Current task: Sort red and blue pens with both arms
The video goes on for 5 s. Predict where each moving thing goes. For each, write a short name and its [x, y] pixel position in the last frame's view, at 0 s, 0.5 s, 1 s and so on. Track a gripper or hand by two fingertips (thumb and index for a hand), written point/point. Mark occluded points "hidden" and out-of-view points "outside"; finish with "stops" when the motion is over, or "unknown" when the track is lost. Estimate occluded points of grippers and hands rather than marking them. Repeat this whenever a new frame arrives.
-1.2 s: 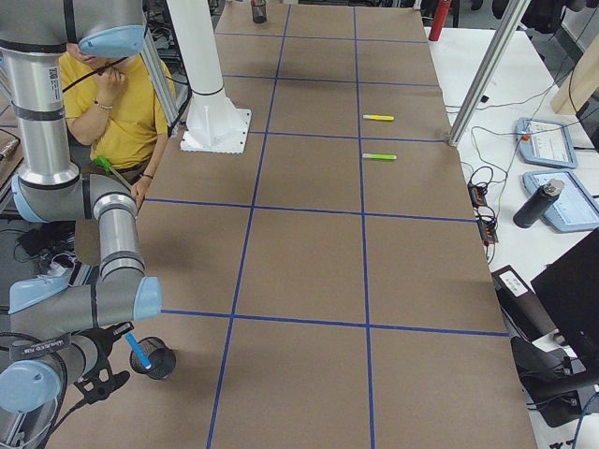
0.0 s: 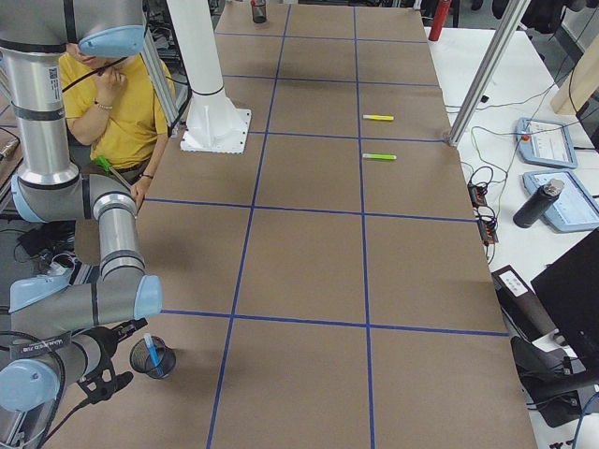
hand on the left: [101, 67]/[114, 64] [101, 66]/[113, 62] [101, 67]/[112, 63] [106, 103]/[112, 104] [111, 139]/[111, 146] [114, 163]/[110, 173] [112, 158]/[108, 168] [110, 153]/[105, 162] stops
robot's right gripper: [144, 320]/[121, 334] [158, 335]/[129, 358] [204, 341]/[180, 374] [268, 321]/[258, 360] [313, 291]/[312, 327] [340, 265]/[344, 296] [333, 251]/[337, 279] [328, 258]/[331, 287] stops

